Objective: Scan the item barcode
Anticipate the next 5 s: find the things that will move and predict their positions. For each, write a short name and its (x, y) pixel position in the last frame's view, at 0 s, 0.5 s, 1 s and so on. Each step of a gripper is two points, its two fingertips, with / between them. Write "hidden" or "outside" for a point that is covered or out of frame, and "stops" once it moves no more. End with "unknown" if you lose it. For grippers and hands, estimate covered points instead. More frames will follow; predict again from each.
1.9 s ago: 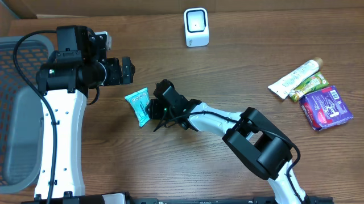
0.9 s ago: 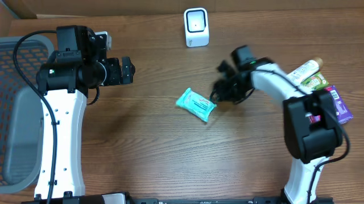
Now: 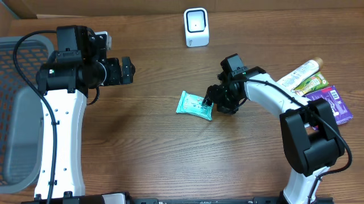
teal wipes packet: (195, 106) (195, 106) (192, 102) (222, 105) (252, 108) (243, 109) hidden (245, 99) hidden (234, 115) (225, 120)
robot's right gripper: (203, 105)/(218, 110) (201, 102)/(210, 108) (205, 106)/(205, 106) (235, 91)/(235, 91) (263, 108)/(263, 108) (251, 108)/(251, 108) (251, 99)/(251, 99) (253, 97)/(253, 97) (249, 102)/(249, 102) (244, 109)/(245, 108) (217, 120)/(223, 113)

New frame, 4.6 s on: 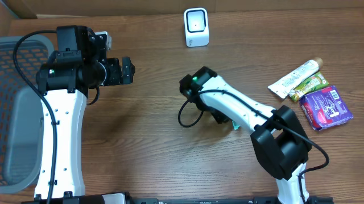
teal wipes packet: (234, 115) (222, 122) (210, 128) (210, 128) (210, 129) (204, 127) (197, 127) (197, 127) (191, 127) (189, 127) (179, 125)
robot's right gripper: (241, 111)/(242, 109) (211, 123)/(220, 114) (187, 129)/(203, 116) (189, 126)/(207, 126) (204, 126)/(210, 127) (204, 127)/(204, 127) (184, 125)/(184, 125) (178, 135)/(191, 126) (191, 135)/(201, 126) (197, 133)/(201, 129) (178, 131)/(178, 131)

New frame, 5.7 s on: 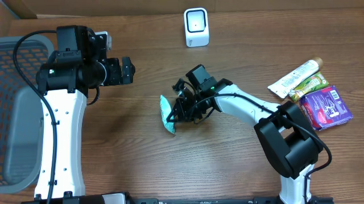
teal wipes packet: (168, 115) (176, 112) (184, 109) (183, 109) (183, 109) (186, 113) (190, 114) (193, 114) (191, 115) (185, 116) (184, 112)
robot's right gripper: (170, 120)/(170, 120) (177, 120)/(178, 120) (193, 113)/(200, 115) (200, 98)/(207, 97) (172, 93)/(183, 87) (167, 102)/(179, 98) (190, 96)/(205, 95) (208, 95)/(223, 95) (199, 107)/(212, 109) (192, 114)/(195, 115) (192, 111)/(192, 111)

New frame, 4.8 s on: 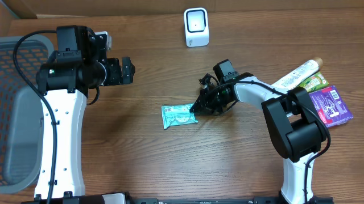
teal wipes packet: (180, 116) (191, 107) (198, 102) (190, 102) (193, 93) (213, 69) (214, 41) (205, 15) (208, 5) (204, 6) (202, 4)
robot's right gripper: (192, 112)/(192, 112) (204, 102)/(204, 102) (207, 98)/(216, 101) (199, 103)/(200, 103) (199, 94)/(199, 94) (227, 67)/(227, 67) (225, 41)/(225, 41) (210, 15)/(210, 15) (210, 5)/(210, 5) (205, 7)/(205, 7) (203, 6)/(203, 6)

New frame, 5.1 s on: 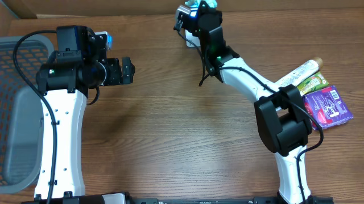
teal wipes packet: (201, 3) hidden hidden hidden (288, 82) (330, 113) stops
robot's right gripper: (206, 4)/(206, 4) (209, 8)/(209, 8) (192, 31)/(192, 31) (209, 66)/(209, 65) (313, 83)/(313, 83) (334, 89)/(345, 106) (313, 84)/(329, 98) (308, 106)/(342, 121) (308, 107)/(342, 121) (305, 101)/(343, 108) (279, 86)/(317, 78)

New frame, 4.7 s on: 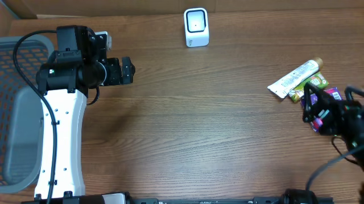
robot's left gripper: (99, 74)/(128, 70) (99, 74)/(128, 70) (99, 74)/(128, 70) (99, 74)/(128, 70) (99, 74)/(128, 70) (99, 74)/(128, 70) (79, 67)/(114, 64) (87, 92)/(121, 93) (98, 115)/(130, 116) (99, 118)/(130, 118) (102, 120)/(133, 121)
robot's right gripper: (304, 83)/(343, 86) (268, 99)/(303, 88) (260, 115)/(292, 104) (258, 121)/(289, 111) stops

